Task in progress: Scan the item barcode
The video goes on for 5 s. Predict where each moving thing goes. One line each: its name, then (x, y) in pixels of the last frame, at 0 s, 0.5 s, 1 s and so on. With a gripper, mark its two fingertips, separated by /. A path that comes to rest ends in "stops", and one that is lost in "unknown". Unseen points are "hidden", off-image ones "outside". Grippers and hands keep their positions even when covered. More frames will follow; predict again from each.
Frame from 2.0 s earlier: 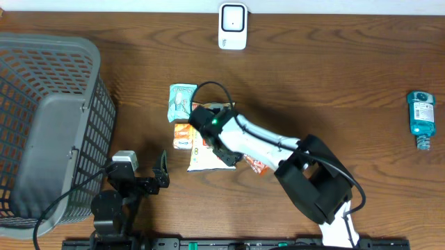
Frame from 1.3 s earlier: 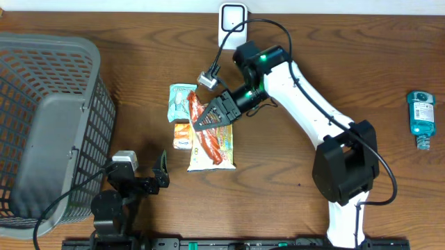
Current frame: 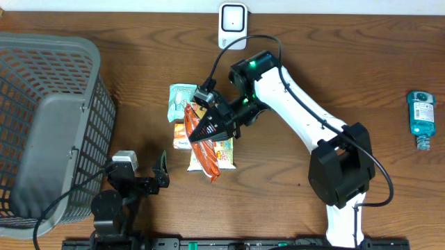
red candy bar: (202, 142) (208, 132) (215, 83) (220, 24) hidden hidden (334, 37) (385, 58) (415, 89) (426, 106) (426, 106)
robot's right gripper: (192, 141)/(192, 141) (196, 134)/(196, 134) (204, 82)/(204, 82) (226, 2)/(226, 2) outside (274, 33)/(274, 33) (347, 50)/(347, 50) (394, 66)/(394, 66) (427, 95)/(429, 97) (408, 65)/(439, 83) (287, 43)/(323, 54)

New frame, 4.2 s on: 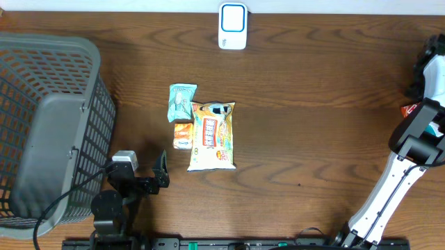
yellow snack bag: (212, 136) (212, 136) (212, 136) (212, 136) (212, 136) (215, 136) (218, 132) (219, 125) (217, 120) stops
robot's right gripper: (426, 101)/outside (370, 35)/(402, 55) (246, 62)/(282, 67) (199, 124)/(231, 117) (194, 137)/(224, 126) (198, 137)/(228, 127) (215, 144)/(232, 139) (228, 143)/(228, 143) (209, 119)/(209, 120) (208, 117)/(208, 118) (211, 121)/(211, 121)

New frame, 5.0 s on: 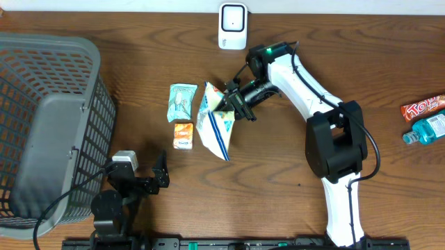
yellow snack bag: (216, 121) (225, 80) (235, 39) (245, 8) (249, 13) (322, 52) (356, 65) (389, 78) (416, 88) stops
robot's right gripper: (211, 121)/(211, 121) (253, 92)/(254, 92) (255, 23)/(255, 24) outside (251, 8)/(251, 9) (327, 49)/(327, 50) (407, 77)/(411, 81) (392, 43)/(413, 62) (251, 67)/(280, 77) (190, 128)/(205, 127) (171, 138)/(179, 136)

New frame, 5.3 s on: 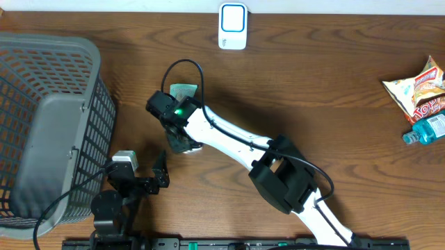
small orange packet: (191, 140) (206, 138) (212, 132) (216, 127) (217, 127) (218, 128) (212, 127) (203, 126) (196, 123) (193, 102) (200, 90)
robot's right gripper: (187, 143)/(188, 143) (216, 124)/(221, 122) (203, 137)/(213, 131) (210, 137)/(216, 132) (204, 132)/(216, 122) (216, 137)/(221, 134) (238, 134)/(238, 134) (218, 135)/(218, 135) (192, 117)/(192, 117) (194, 92)/(194, 92) (202, 94)/(202, 94)

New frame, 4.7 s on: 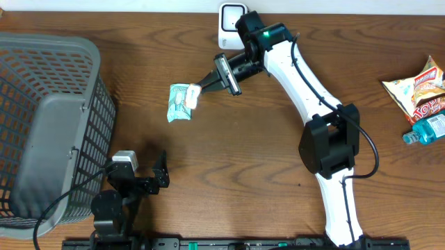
small orange packet: (193, 96) (207, 84) (222, 22) (229, 14) (267, 46) (311, 72) (353, 96) (387, 115) stops
robot's right gripper: (194, 90)/(194, 90) (208, 77)/(208, 77) (229, 6)/(229, 6) (231, 14)/(231, 14) (269, 44)/(269, 44) (362, 94)/(362, 94) (371, 101)/(405, 109) (294, 72)/(328, 83) (195, 90)/(227, 87) (166, 93)/(193, 87) (181, 107)/(195, 104)

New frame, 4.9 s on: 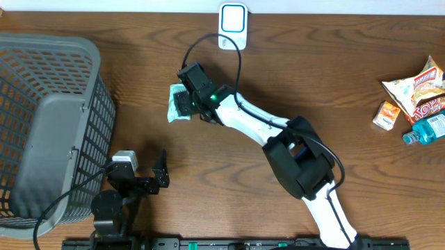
mint green wipes packet: (181, 102) (210, 112) (238, 123) (237, 131) (237, 139) (237, 139) (240, 134) (246, 129) (252, 128) (243, 138) (227, 148)
robot's right gripper: (177, 104)/(195, 99) (192, 112)/(192, 112) (243, 127)/(243, 127) (248, 127)/(248, 127) (235, 137)/(249, 133) (222, 123)/(243, 111) (229, 145)/(245, 133) (248, 147)/(264, 134) (241, 138)/(253, 128) (251, 139)/(251, 139) (222, 149)/(222, 149)

